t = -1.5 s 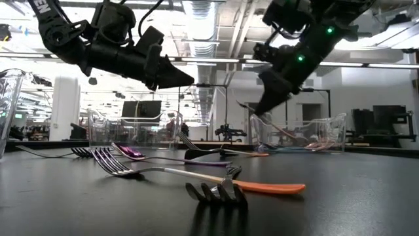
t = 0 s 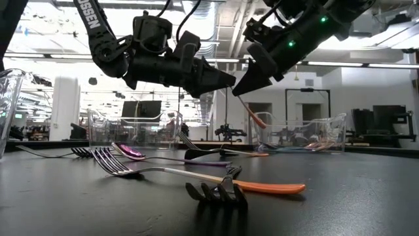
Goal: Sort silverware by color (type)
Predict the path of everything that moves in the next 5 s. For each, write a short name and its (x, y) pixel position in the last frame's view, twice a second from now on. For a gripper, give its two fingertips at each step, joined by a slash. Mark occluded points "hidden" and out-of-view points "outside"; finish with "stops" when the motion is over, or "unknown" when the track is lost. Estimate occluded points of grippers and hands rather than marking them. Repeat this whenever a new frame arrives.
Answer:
orange-handled fork: (244, 104) (216, 100) (189, 96) (168, 100) (156, 117) (144, 134) (136, 144) stops
orange-handled fork: (222, 149) (222, 149) (222, 149) (222, 150) (222, 150) (222, 150) (222, 151) (223, 152) (225, 142) (227, 117) (233, 142)
left gripper: (234, 83)/(235, 79) (209, 83)/(211, 79) (184, 82)/(187, 79) (171, 82)/(175, 79) (175, 81)/(179, 77) (179, 80)/(184, 75) (181, 81)/(187, 74) (181, 82)/(187, 76) (188, 88)/(194, 82) (208, 100)/(212, 96) (211, 109)/(214, 105)
right gripper: (235, 96)/(232, 92) (240, 96)/(237, 93) (244, 97)/(242, 94) (246, 101)/(244, 99) (243, 112)/(241, 109) (239, 122)/(238, 120) (237, 141)/(235, 138) (236, 158)/(233, 155) (234, 147)/(232, 145) (231, 121)/(228, 118) (227, 111)/(224, 108)

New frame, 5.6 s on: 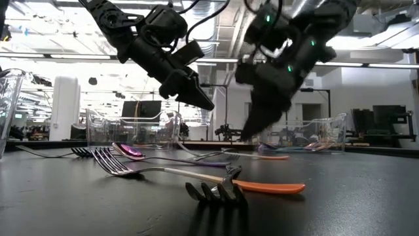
orange-handled fork: (232, 153) (232, 153) (232, 153) (232, 153) (249, 137) (246, 106) (239, 85) (233, 84) (219, 85) (177, 95) (169, 100)
dark metal fork: (213, 155) (213, 155) (212, 155) (212, 155) (234, 154) (239, 154) stops
left gripper: (211, 109)/(214, 106) (209, 111)/(212, 108) (206, 114)/(209, 111) (203, 117)/(206, 114) (202, 116)/(205, 114) (207, 94)/(208, 87) (213, 75)/(212, 67) (216, 70)/(217, 65) (214, 70)/(215, 67) (186, 85)/(188, 83) (166, 93)/(169, 90)
right gripper: (244, 141)/(241, 137) (232, 154)/(230, 150) (230, 139)/(228, 136) (233, 154)/(230, 151) (247, 138)/(244, 135) (241, 104)/(239, 101) (232, 82)/(230, 78) (225, 78)/(224, 75) (221, 77)/(219, 73) (224, 83)/(221, 79) (226, 86)/(223, 82)

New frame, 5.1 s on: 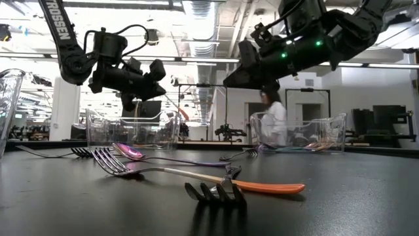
orange-handled fork: (136, 144) (128, 144) (121, 144) (115, 144) stops
orange-handled fork: (169, 100) (165, 103) (161, 106) (155, 107) (143, 95) (129, 102) (121, 117) (119, 129) (117, 140) (117, 144) (117, 144)
clear plastic bin: (133, 130) (125, 130) (117, 129) (110, 129) stops
left gripper: (163, 94)/(166, 91) (159, 96)/(162, 93) (156, 97)/(159, 95) (150, 97)/(153, 95) (138, 85)/(142, 83) (124, 93)/(127, 91) (116, 104)/(125, 99) (124, 92)/(134, 85) (137, 69)/(144, 63) (147, 61)/(151, 55) (149, 58)/(150, 51)
right gripper: (226, 87)/(223, 83) (226, 87)/(223, 83) (227, 88)/(223, 84) (227, 90)/(223, 85) (229, 93)/(225, 89) (229, 94)/(225, 89) (228, 93)/(225, 89) (235, 97)/(231, 93) (246, 105)/(241, 101) (248, 100)/(244, 96) outside

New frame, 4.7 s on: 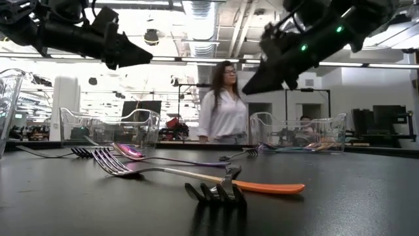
orange-handled fork: hidden hidden hidden hidden hidden hidden hidden hidden (294, 97) (273, 73) (266, 62)
blue metallic utensil: hidden hidden hidden hidden hidden hidden (403, 175) (381, 173) (368, 171) stops
left gripper: (149, 62)/(153, 56) (149, 55)/(149, 47) (149, 48)/(145, 38) (149, 41)/(141, 28) (155, 45)/(149, 34) (161, 49)/(158, 39) (168, 53)/(167, 45) (211, 64)/(213, 56) (243, 67)/(244, 58) (252, 59)/(251, 48) (255, 54)/(256, 41)
right gripper: (246, 94)/(242, 90) outside outside outside outside outside (418, 161)/(411, 152) (337, 107)/(332, 102) (279, 61)/(275, 59) (263, 37)/(259, 33) (258, 22)/(254, 18)

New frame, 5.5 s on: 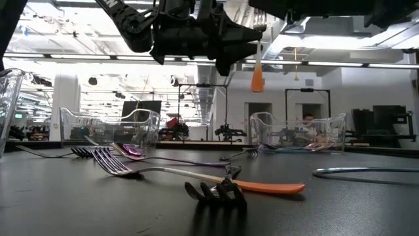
orange-handled fork: (259, 50) (258, 50) (256, 51) (255, 51) (214, 71) (180, 85) (158, 88) (145, 86) (142, 87) (120, 90) (117, 92)
left gripper: (259, 49)/(262, 35) (260, 48)/(262, 37) (261, 47)/(262, 39) (263, 46)/(263, 41) (220, 68)/(222, 65) (184, 85)/(187, 83) (161, 89)/(164, 87) (149, 88)/(152, 85) (146, 89)/(148, 86) (124, 92)/(128, 90) (120, 96)/(124, 94)
right gripper: (253, 8)/(249, 3) (253, 6)/(249, 2) (254, 5)/(249, 1) (254, 3)/(249, 0) (268, 40)/(261, 36) (276, 64)/(268, 60) (275, 73)/(268, 71) (267, 93)/(261, 90) (263, 98)/(256, 96) (263, 96)/(256, 94) (260, 95)/(254, 92)

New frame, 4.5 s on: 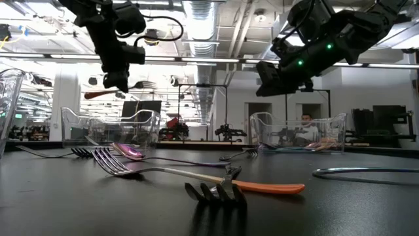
orange-handled fork: (120, 90) (117, 92) (128, 123) (117, 138) (112, 144) stops
orange-handled fork: (196, 175) (196, 175) (196, 175) (196, 175) (196, 175) (196, 175) (196, 175) (196, 175) (192, 176) (189, 176) (187, 182)
left gripper: (124, 92)/(128, 90) (120, 96)/(124, 94) (118, 96)/(124, 98) (141, 97)/(145, 96) (159, 95)/(163, 92) (162, 93)/(165, 90) (158, 95)/(161, 92) (153, 98)/(157, 94) (150, 103)/(154, 100) (147, 108)/(151, 104) (147, 109)/(151, 105)
right gripper: (263, 96)/(256, 94) (260, 95)/(254, 92) (259, 94)/(253, 91) (249, 93)/(244, 87) (221, 85)/(215, 76) (197, 100)/(188, 91) (182, 134)/(170, 127) (176, 161)/(163, 157) (205, 168)/(197, 163) (240, 167)/(236, 164) (214, 177)/(204, 172)

